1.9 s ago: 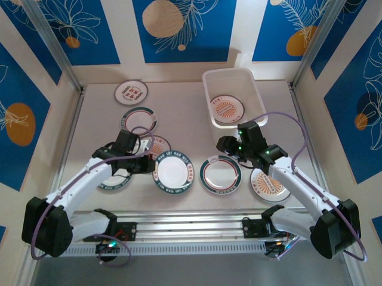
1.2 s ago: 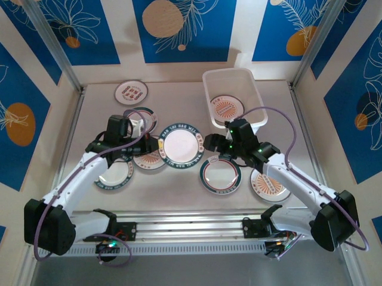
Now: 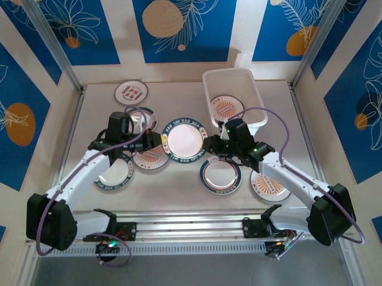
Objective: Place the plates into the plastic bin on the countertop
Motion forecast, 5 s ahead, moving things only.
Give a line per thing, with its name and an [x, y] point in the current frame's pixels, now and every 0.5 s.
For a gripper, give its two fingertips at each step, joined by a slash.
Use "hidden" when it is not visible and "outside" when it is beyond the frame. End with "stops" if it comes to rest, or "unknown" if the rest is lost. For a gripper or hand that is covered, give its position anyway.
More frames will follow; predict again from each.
white plate with green lettered rim: [185, 140] [190, 140] [209, 117] [228, 97] [233, 99] [234, 104] [234, 103] [231, 103] [229, 107] stops
robot's left gripper: [164, 140]/[164, 140] [161, 141]/[167, 138] [153, 125]/[163, 122] [155, 126]/[165, 123] [160, 123]/[170, 119] [160, 123]/[171, 119] [160, 124]/[170, 120] [159, 125]/[170, 122] [158, 126]/[169, 123] [158, 126]/[168, 124] [165, 131]/[176, 128]
robot's right gripper: [202, 145]/[205, 146] [207, 144]/[208, 145] [220, 120]/[221, 120] [243, 105]/[243, 106] [243, 107]/[243, 108] [241, 112]/[241, 113] [239, 110]/[239, 111] [236, 105]/[236, 105] [234, 110]/[235, 111] [233, 103]/[237, 114] [232, 91]/[240, 107]

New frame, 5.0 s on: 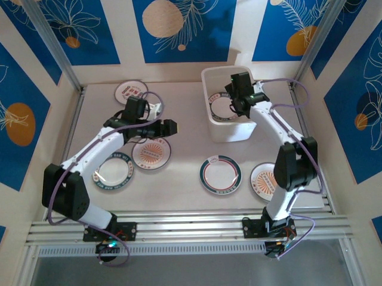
white plate with green and red rim: [220, 175] [220, 175] [220, 175] [220, 175] [220, 175] [220, 175] [221, 175] [221, 173] [215, 169] [208, 161] [209, 159]
robot's left gripper: [168, 133]/[178, 131] [185, 155]/[195, 153] [194, 172]/[203, 170] [198, 171]/[206, 169] [199, 172]/[207, 171] [201, 173]/[208, 171] [203, 173]/[206, 173] [206, 172]/[207, 172] [198, 167]/[199, 167] [188, 159]/[188, 159] [187, 158]/[188, 157]
robot's right gripper: [233, 89]/[242, 105] [243, 111]/[251, 117] [250, 151]/[256, 154] [248, 157]/[254, 161] [250, 158]/[255, 162] [249, 160]/[254, 163] [250, 162]/[255, 165] [250, 162]/[255, 165] [241, 162]/[246, 166] [230, 162]/[239, 166] [229, 160]/[235, 163]

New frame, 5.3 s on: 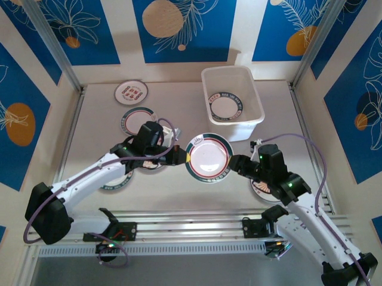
white plate with green and red rim: [209, 158] [208, 157] [208, 157] [207, 156] [211, 137] [218, 107] [232, 87] [232, 98] [229, 98] [228, 106] [227, 107]
robot's left gripper: [188, 158]/[188, 158] [188, 158]/[189, 158] [187, 159]/[187, 159] [183, 159]/[189, 158] [172, 146]/[181, 147] [159, 139]/[169, 139] [158, 135]/[168, 135] [154, 129]/[164, 129] [151, 126]/[162, 125] [150, 127]/[161, 127] [149, 131]/[159, 130]
robot's right gripper: [229, 160]/[234, 162] [228, 161]/[230, 162] [228, 162]/[228, 162] [227, 161]/[227, 161] [229, 151]/[230, 151] [236, 118]/[236, 118] [242, 99]/[242, 100] [241, 107]/[241, 108] [237, 105]/[237, 105] [235, 109]/[235, 110] [231, 104]/[236, 116]

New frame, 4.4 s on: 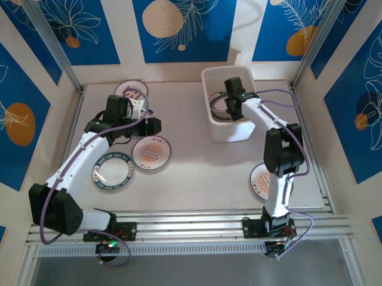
white plate with orange sunburst: [271, 182] [271, 182] [271, 182] [271, 182] [271, 182] [271, 182] [270, 182] [264, 181] [245, 175] [240, 173] [239, 173]
robot's left gripper: [150, 127]/[161, 126] [149, 130]/[160, 129] [148, 135]/[158, 134] [149, 144]/[159, 142] [155, 147]/[165, 144] [161, 149]/[171, 146] [165, 149]/[174, 147] [166, 150]/[175, 148] stops
robot's right gripper: [235, 109]/[235, 109] [232, 106]/[236, 116] [231, 94]/[239, 109] [247, 120]/[255, 130] [254, 172]/[261, 181] [257, 176]/[263, 185] [255, 176]/[261, 185] [247, 171]/[253, 179] [229, 162]/[235, 169] [216, 156]/[222, 162] [235, 153]/[241, 159]

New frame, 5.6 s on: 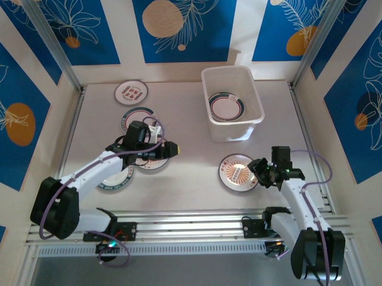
white plate with orange sunburst: [239, 173] [239, 173] [239, 173] [239, 171] [239, 168] [239, 167] [245, 163] [256, 154] [270, 143] [284, 121] [276, 106]
robot's left gripper: [170, 153]/[180, 151] [172, 154]/[181, 153] [173, 156]/[182, 154] [174, 156]/[183, 154] [175, 157]/[184, 155] [175, 156]/[184, 154] [175, 155]/[184, 153] [171, 152]/[181, 152] [165, 150]/[175, 150] [166, 144]/[176, 143] [170, 136]/[180, 135]
robot's right gripper: [250, 167]/[255, 175] [255, 177]/[260, 185] [252, 181]/[258, 188] [254, 184]/[257, 188] [253, 181]/[254, 183] [254, 180]/[254, 181] [258, 173]/[258, 173] [269, 166]/[269, 167] [284, 155]/[284, 156] [298, 137]/[299, 138] [281, 102]/[281, 103]

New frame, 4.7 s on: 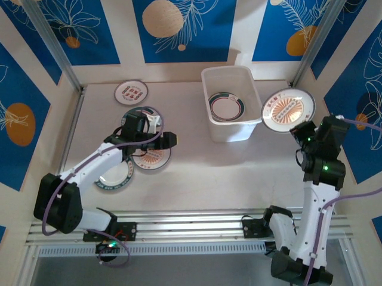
white plate with orange sunburst: [288, 110] [265, 102] [243, 93] [229, 92] [227, 100] [226, 105] [226, 105] [225, 105] [221, 108] [217, 113] [215, 117]
translucent plastic bin: [232, 102] [232, 102] [232, 102] [232, 101] [232, 101] [232, 101] [232, 101] [231, 102] [227, 105] [222, 110] [219, 115]
robot's left gripper: [167, 141]/[177, 140] [173, 130]/[182, 128] [173, 124]/[184, 121] [170, 125]/[180, 122] [165, 127]/[175, 123] [161, 131]/[171, 128] [160, 134]/[170, 131] [156, 135]/[167, 132] [152, 138]/[163, 136] [146, 142]/[158, 139] [138, 144]/[151, 141]
robot's right gripper: [301, 126]/[302, 126] [267, 95]/[268, 96] [247, 95]/[247, 95] [238, 99]/[238, 99] [235, 101]/[237, 105] [233, 101]/[239, 109] [225, 89]/[235, 94] [213, 106]/[223, 107] [209, 115]/[219, 116] [202, 126]/[212, 126] [201, 133]/[210, 133]

